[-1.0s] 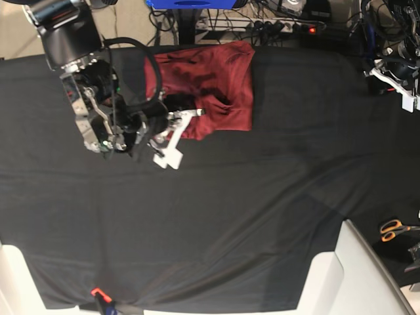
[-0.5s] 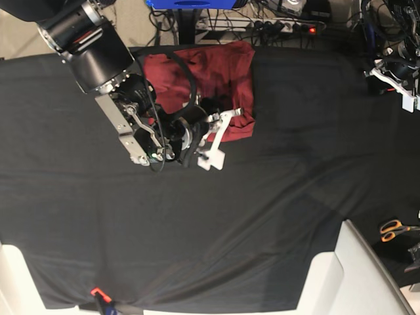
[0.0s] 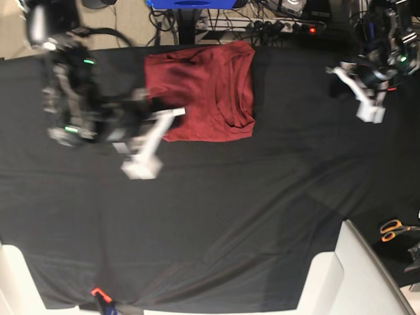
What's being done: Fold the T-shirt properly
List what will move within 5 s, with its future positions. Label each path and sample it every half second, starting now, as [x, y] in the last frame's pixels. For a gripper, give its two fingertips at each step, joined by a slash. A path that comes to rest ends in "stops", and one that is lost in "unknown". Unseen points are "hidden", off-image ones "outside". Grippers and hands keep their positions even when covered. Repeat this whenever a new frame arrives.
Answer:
red T-shirt: [199, 93] [199, 93] [199, 93] [198, 93] [196, 94] [196, 102] [194, 118] [182, 128] [179, 129] [178, 135] [178, 138]
robot's left gripper: [334, 97]/[334, 97] [298, 105]/[273, 99] [252, 98]/[230, 92] [228, 95]/[208, 91] [215, 95]/[212, 94] [209, 112]/[206, 110] [210, 140]/[209, 135] [177, 147]/[177, 143] [174, 146]/[174, 142] [174, 161]/[174, 149] [177, 194]/[176, 159]
robot's right gripper: [182, 124]/[182, 124] [132, 126]/[132, 126] [127, 125]/[126, 125] [100, 135]/[99, 135] [60, 124]/[60, 124] stops

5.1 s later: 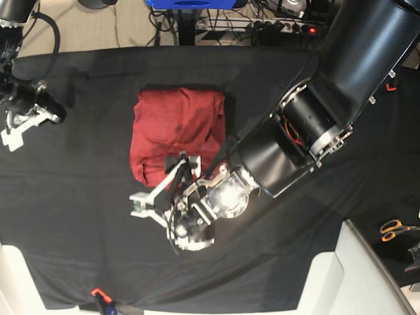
robot's left gripper: [178, 202]/[177, 167] [181, 168]/[181, 168] [199, 118]/[199, 118] [203, 112]/[203, 112] [213, 100]/[213, 100] [237, 153]/[237, 153] [284, 131]/[284, 131] [286, 96]/[286, 96] [281, 17]/[280, 17] outside outside
robot's right gripper: [60, 123]/[59, 123] [61, 126]/[61, 126] [64, 128]/[63, 128] [65, 120]/[64, 120] [65, 121]/[64, 121] [78, 148]/[78, 148] [111, 149]/[111, 149] [74, 111]/[74, 111] [43, 47]/[42, 47] outside outside

